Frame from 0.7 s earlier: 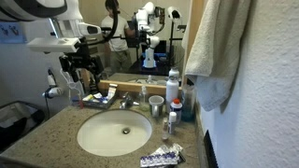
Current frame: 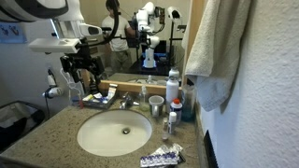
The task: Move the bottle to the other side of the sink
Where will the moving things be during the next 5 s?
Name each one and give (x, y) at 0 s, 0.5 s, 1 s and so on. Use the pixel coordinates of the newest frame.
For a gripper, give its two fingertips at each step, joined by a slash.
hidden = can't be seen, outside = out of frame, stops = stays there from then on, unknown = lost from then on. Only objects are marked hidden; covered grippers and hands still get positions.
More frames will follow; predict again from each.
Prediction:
small white-capped spray bottle: (171, 123) (171, 123) (171, 123) (171, 123) (171, 123) (171, 123) (171, 123) (171, 123) (171, 122) (172, 117) (171, 112)
gripper: (99, 83)/(79, 82) (128, 85)/(110, 82) (161, 83)/(144, 81) (174, 93)/(157, 90) (181, 103)/(165, 98) (182, 112)/(166, 106) (180, 119)/(164, 112) (180, 119)/(165, 112) (177, 119)/(168, 115) (176, 117)/(170, 114) (176, 107)/(169, 105)

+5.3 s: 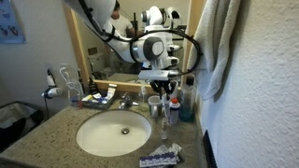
small white-capped spray bottle: (165, 105) (150, 96) (132, 95) (113, 98) (94, 101) (87, 103) stops
gripper: (169, 99)/(162, 99) (154, 89)/(148, 89) (130, 87)/(124, 87) (108, 93)/(102, 93) (95, 95)/(89, 95) (89, 97)/(83, 97) (90, 98)/(85, 98) (91, 97)/(85, 97) (97, 96)/(85, 98) (99, 94)/(86, 95) (102, 86)/(89, 87)

